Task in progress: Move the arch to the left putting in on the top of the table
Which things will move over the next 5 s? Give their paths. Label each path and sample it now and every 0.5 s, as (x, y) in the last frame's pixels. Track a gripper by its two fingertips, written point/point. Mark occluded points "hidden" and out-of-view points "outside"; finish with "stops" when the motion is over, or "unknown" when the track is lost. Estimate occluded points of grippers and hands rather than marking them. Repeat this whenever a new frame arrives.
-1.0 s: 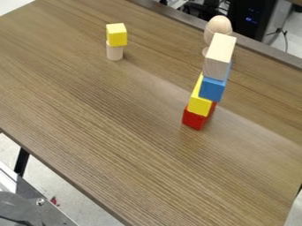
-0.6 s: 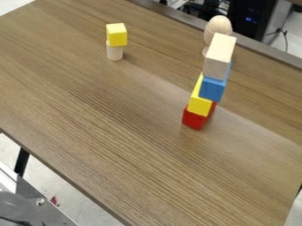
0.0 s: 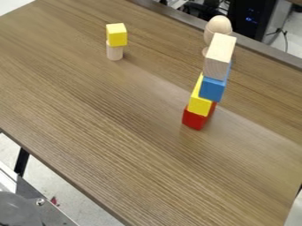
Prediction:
plain wooden block: (219, 56) (219, 56) (219, 56) (219, 56) (219, 56) (219, 56) (219, 56) (218, 56) (220, 39) (189, 21) (180, 30)
black robot gripper: outside outside (170, 19)/(217, 25) (185, 26)/(232, 32) (192, 38)/(238, 44) (195, 46)/(240, 52) (193, 57)/(237, 63) (200, 60)/(233, 64) (202, 44)/(236, 46) (175, 26)/(203, 24) (166, 34)/(192, 31)

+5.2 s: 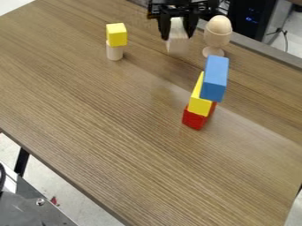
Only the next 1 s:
plain wooden block: (178, 36) (158, 48) (152, 54)
black robot gripper: (165, 40)/(190, 37) (146, 52)/(170, 49) (137, 58)/(166, 53)

